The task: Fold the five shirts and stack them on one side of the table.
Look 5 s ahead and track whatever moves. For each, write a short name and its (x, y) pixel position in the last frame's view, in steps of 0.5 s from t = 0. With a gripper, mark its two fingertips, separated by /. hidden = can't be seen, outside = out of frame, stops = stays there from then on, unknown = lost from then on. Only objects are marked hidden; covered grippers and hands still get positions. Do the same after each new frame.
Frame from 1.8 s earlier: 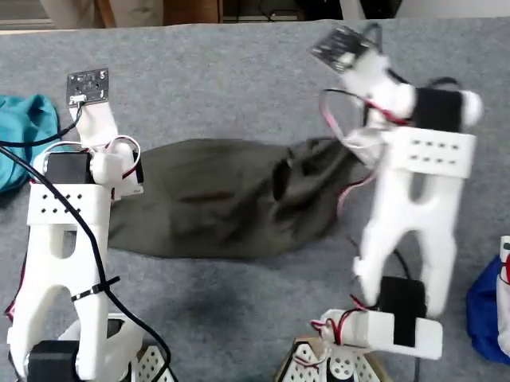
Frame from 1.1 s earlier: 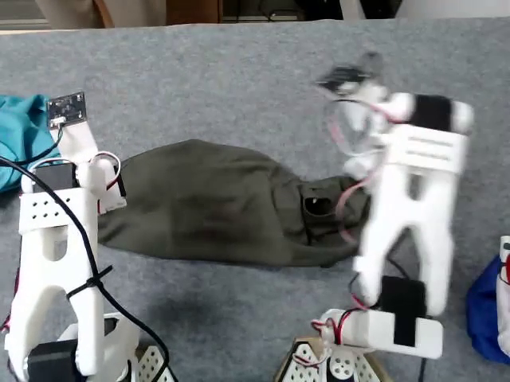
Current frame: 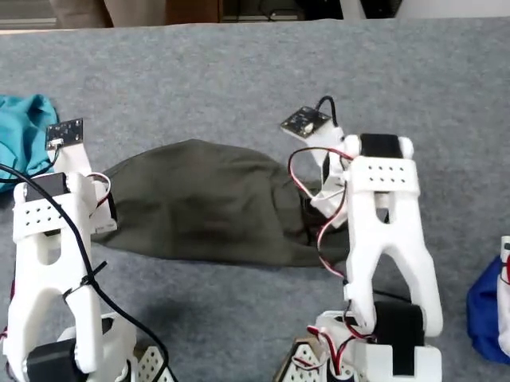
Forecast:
dark olive T-shirt: (226, 209) (224, 209) (221, 207) (221, 205) (222, 203) (237, 186) (219, 196) (222, 194) stops
left gripper: (108, 232)/(101, 235) (110, 235)/(103, 237) (110, 236)/(104, 239) (106, 236)/(100, 239) (97, 234)/(91, 236) (94, 223)/(88, 225) (64, 181)/(48, 205) (136, 162)/(119, 177) (193, 145)/(176, 154) (165, 161)/(150, 167) (151, 186)/(141, 191)
right gripper: (335, 230)/(349, 224) (325, 227)/(334, 222) (309, 229)/(317, 225) (298, 189)/(306, 185) (288, 167)/(296, 163) (343, 107)/(351, 102) (325, 139)/(334, 135) (327, 133)/(336, 129) (330, 127)/(338, 124) stops

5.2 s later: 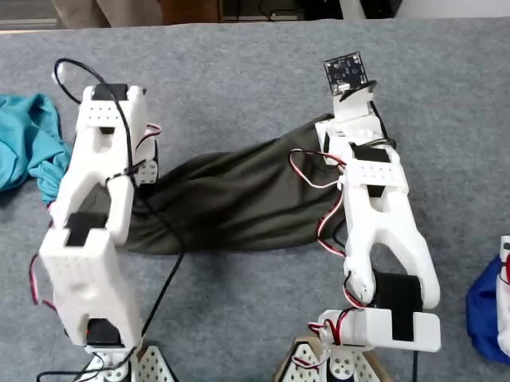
dark olive T-shirt: (227, 195) (237, 202) (235, 203) (239, 193) (239, 196) (238, 197) (237, 197) (235, 197) (234, 199) (228, 186) (227, 169)
left gripper: (148, 196)/(139, 201) (134, 248)/(126, 253) (118, 220)/(110, 223) (151, 146)/(142, 150) (140, 177)/(129, 187) (140, 189)/(127, 201) (149, 189)/(132, 201) (157, 189)/(137, 201) (143, 194)/(135, 198) (126, 123)/(118, 127) (100, 67)/(88, 76)
right gripper: (330, 127)/(339, 123) (320, 127)/(329, 124) (312, 133)/(320, 129) (312, 133)/(320, 129) (318, 128)/(327, 124) (321, 126)/(329, 122) (321, 125)/(330, 121) (322, 125)/(331, 121) (322, 125)/(331, 121) (322, 125)/(331, 121) (348, 94)/(357, 90)

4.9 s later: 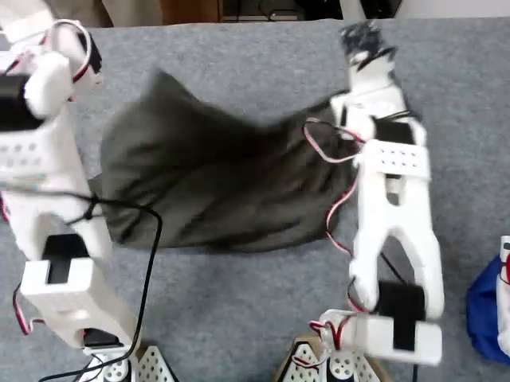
dark olive T-shirt: (222, 171) (247, 159) (234, 174) (222, 190) (211, 213) (206, 218) (205, 218) (204, 218) (203, 218) (202, 213) (217, 174)
left gripper: (96, 60)/(86, 68) (116, 95)/(96, 109) (137, 144)/(118, 158) (159, 192)/(141, 207) (143, 245)/(127, 257) (140, 191)/(120, 206) (158, 170)/(138, 183) (181, 163)/(161, 173) (203, 156)/(184, 163) (192, 133)/(181, 136) (164, 77)/(155, 80)
right gripper: (342, 102)/(351, 98) (375, 60)/(385, 56) (360, 124)/(369, 120) (346, 188)/(354, 183) (343, 199)/(351, 194) (344, 200)/(352, 195) (343, 200)/(351, 196) (341, 200)/(349, 195) (340, 200)/(348, 195) (339, 200)/(347, 195) (352, 121)/(362, 116)

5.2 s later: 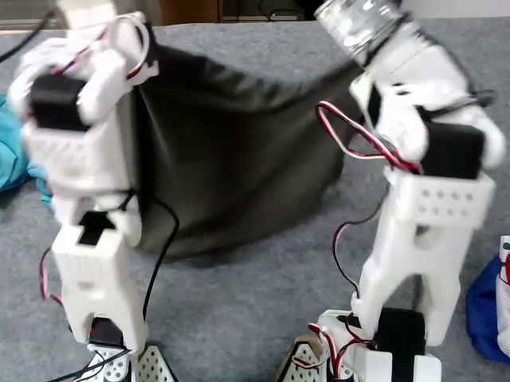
dark olive T-shirt: (227, 150) (242, 113) (251, 124) (242, 146) (225, 172) (220, 185) (222, 186) (223, 187) (227, 191) (233, 197) (233, 195)
left gripper: (150, 47)/(141, 51) (52, 47)/(43, 52) (20, 72)/(10, 77) (50, 98)/(41, 103) (76, 119)/(68, 124) (87, 148)/(80, 152) (93, 167)/(86, 170) (93, 172)/(86, 175) stops
right gripper: (361, 69)/(371, 63) (424, 9)/(438, 6) (470, 0)/(486, 0) (416, 7)/(452, 2) (364, 34)/(402, 18) (293, 102)/(321, 87) (247, 144)/(271, 134) (240, 157)/(261, 148) (271, 176)/(289, 168) (310, 197)/(326, 190) (316, 167)/(335, 160)

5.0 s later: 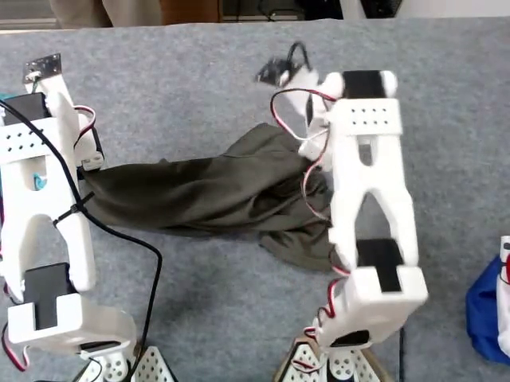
dark olive T-shirt: (233, 195) (230, 197) (228, 199) (230, 199) (236, 185) (235, 159) (263, 131) (243, 135) (230, 53) (244, 110) (251, 140)
left gripper: (93, 173)/(86, 176) (93, 173)/(86, 176) (96, 172)/(89, 175) (103, 171)/(96, 174) (104, 171)/(97, 174) (104, 166)/(97, 169) (34, 58)/(25, 64) (23, 65)/(15, 70) (54, 49)/(46, 54) (62, 100)/(54, 106) (70, 115)/(62, 120)
right gripper: (316, 167)/(335, 160) (265, 145)/(285, 137) (256, 151)/(274, 143) (260, 155)/(270, 151) (274, 111)/(282, 107) (292, 29)/(302, 23) (429, 10)/(446, 10) (461, 0)/(478, 0) (392, 1)/(406, 0) (384, 17)/(396, 12) (381, 70)/(391, 64)

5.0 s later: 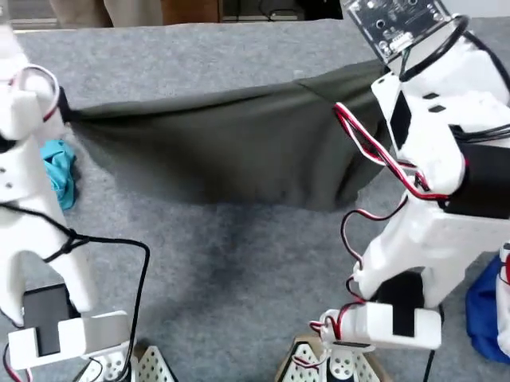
dark olive T-shirt: (251, 140) (250, 178) (249, 216) (249, 200) (247, 192) (244, 190) (243, 196) (240, 210) (235, 223) stops
left gripper: (70, 115)/(62, 120) (98, 179)/(90, 183) (126, 243)/(118, 247) (138, 180)/(130, 184) (144, 160)/(136, 164) (145, 170)/(138, 175) (146, 216)/(138, 220) (147, 243)/(132, 252) (146, 227)/(122, 242) (149, 159)/(126, 173) (164, 146)/(140, 156)
right gripper: (381, 70)/(391, 64) (359, 156)/(369, 151) (338, 242)/(347, 237) (333, 163)/(341, 159) (332, 137)/(340, 133) (334, 145)/(342, 141) (331, 197)/(339, 192) (323, 245)/(338, 236) (316, 248)/(341, 232) (307, 167)/(335, 150) (304, 120)/(329, 110)

